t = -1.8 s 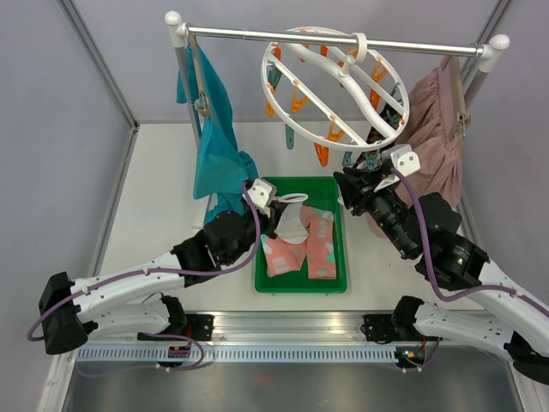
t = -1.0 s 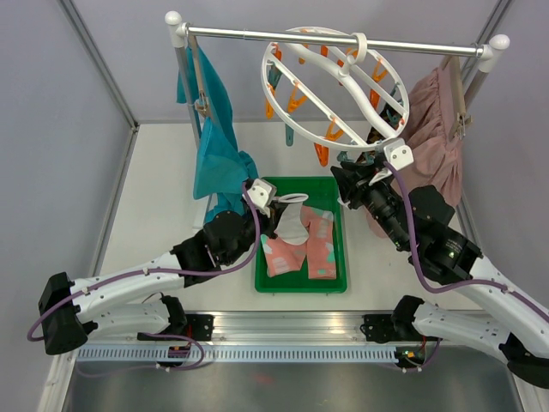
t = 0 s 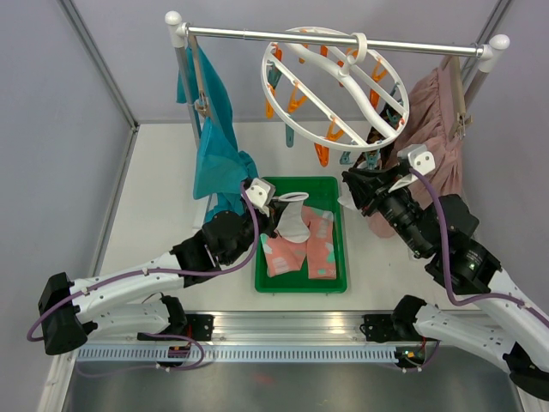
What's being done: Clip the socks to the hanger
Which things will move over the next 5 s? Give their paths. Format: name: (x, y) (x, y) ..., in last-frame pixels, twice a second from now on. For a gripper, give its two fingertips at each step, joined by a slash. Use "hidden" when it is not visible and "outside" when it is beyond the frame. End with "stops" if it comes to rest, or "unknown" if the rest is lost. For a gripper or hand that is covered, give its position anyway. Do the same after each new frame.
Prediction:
robot's right gripper: (344, 171)/(349, 169) (349, 175)/(352, 173) (342, 171)/(346, 169) (343, 167)/(347, 166) (355, 170)/(358, 169) (356, 164)/(358, 164) (357, 161)/(358, 160) (347, 162)/(348, 162) (343, 163)/(345, 163) (339, 160)/(343, 158) (334, 159)/(341, 156)

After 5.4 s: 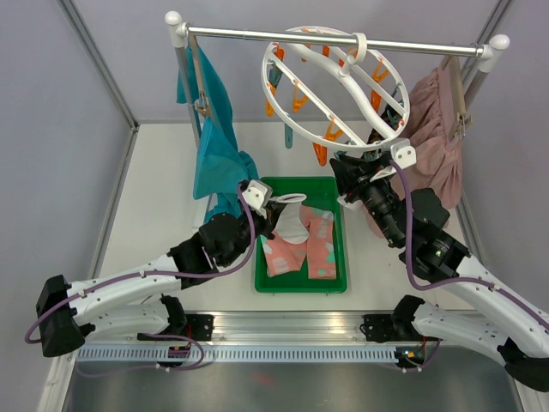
white sock with striped cuff: (292, 221) (292, 221) (297, 218) (310, 211) (324, 204) (330, 195) (332, 186) (335, 183) (339, 181) stops
robot's left gripper: (285, 201)/(285, 201) (285, 201)/(285, 201) (285, 202)/(285, 202) (294, 198)/(294, 198) (318, 182)/(318, 182) (324, 161)/(324, 161) (321, 146)/(321, 146) (336, 157)/(336, 157) stops
robot's right gripper: (332, 158)/(340, 155) (330, 158)/(340, 154) (332, 156)/(337, 154) (338, 152)/(338, 152) (345, 150)/(345, 150) (349, 158)/(349, 158) (352, 160)/(352, 160) (349, 160)/(351, 159) (345, 160)/(356, 158) (351, 161)/(366, 158) (356, 166)/(371, 163)

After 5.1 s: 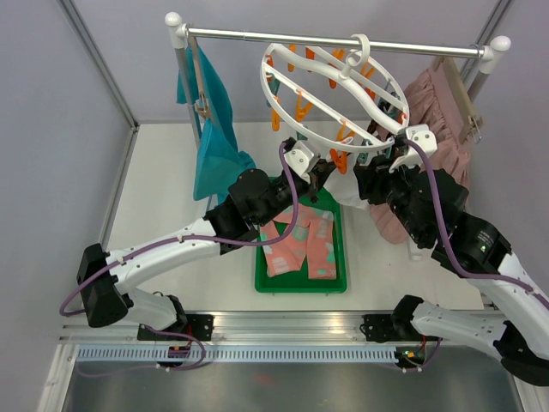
robot's right gripper: (357, 166)/(372, 163) (358, 164)/(376, 160) (352, 164)/(372, 159) (352, 159)/(375, 152) (350, 154)/(371, 147) (356, 153)/(368, 149) (362, 151)/(367, 150) (366, 158)/(381, 154) (357, 167)/(371, 162) (350, 164)/(365, 158) (353, 158)/(367, 152)

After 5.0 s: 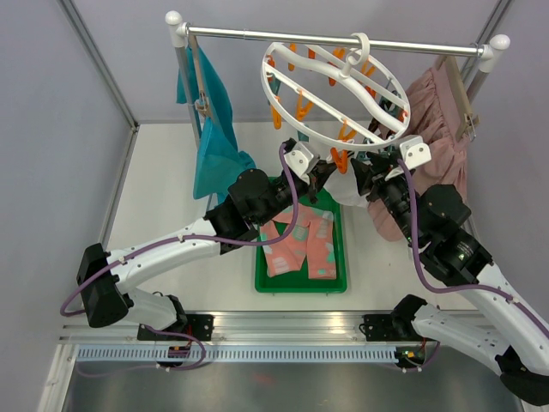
white sock with striped cuff: (340, 179) (340, 179) (340, 179) (339, 179) (338, 180) (338, 181) (331, 183) (314, 184) (296, 172) (307, 170) (319, 170)
robot's left gripper: (339, 162)/(339, 162) (339, 162)/(339, 162) (339, 162)/(339, 162) (337, 160)/(337, 160) (336, 159)/(336, 159) (334, 162)/(334, 162) (333, 157)/(333, 157) (310, 168)/(310, 168) (282, 158)/(282, 158) (299, 140)/(299, 140) (317, 150)/(317, 150)
robot's right gripper: (353, 158)/(367, 152) (359, 154)/(364, 152) (357, 155)/(366, 151) (359, 158)/(374, 152) (347, 164)/(363, 155) (348, 170)/(363, 161) (332, 160)/(345, 153) (352, 148)/(366, 146) (372, 144)/(386, 145) (376, 147)/(391, 148) (385, 152)/(401, 152)

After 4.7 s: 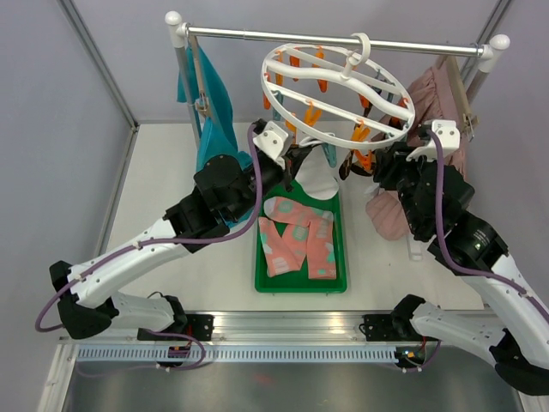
white sock with striped cuff: (317, 171) (321, 169) (327, 173) (329, 172) (337, 179) (344, 189) stops
robot's left gripper: (311, 146)/(311, 146) (319, 149)/(319, 149) (324, 151)/(324, 151) (330, 150)/(330, 150) (339, 157)/(339, 157) (347, 163)/(347, 163) stops
robot's right gripper: (379, 150)/(395, 150) (382, 155)/(397, 154) (359, 160)/(373, 156) (359, 156)/(373, 153) (363, 153)/(376, 151) (365, 153)/(379, 151) (364, 154)/(379, 151) (365, 155)/(381, 152) (358, 168)/(374, 163) (360, 165)/(376, 162) (358, 155)/(377, 153)

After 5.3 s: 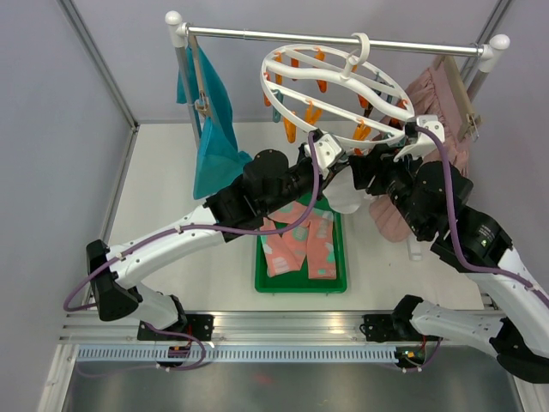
white sock with striped cuff: (344, 187) (344, 187) (344, 187) (345, 186) (346, 186) (350, 188) (351, 189) (351, 190) (346, 194) (344, 203) (346, 209)
robot's left gripper: (346, 163)/(346, 163) (347, 164)/(347, 164) (347, 164)/(347, 164) (347, 164)/(347, 164) (348, 162)/(348, 162) (351, 165)/(351, 165) (354, 167)/(354, 167) (355, 169)/(355, 169) (351, 172)/(351, 172) (348, 182)/(348, 182) (351, 187)/(351, 187)
robot's right gripper: (352, 156)/(371, 154) (351, 154)/(370, 153) (358, 152)/(369, 152) (361, 151)/(379, 151) (354, 148)/(374, 149) (350, 149)/(373, 149) (353, 149)/(374, 149) (359, 148)/(372, 149) (366, 148)/(377, 149) stops

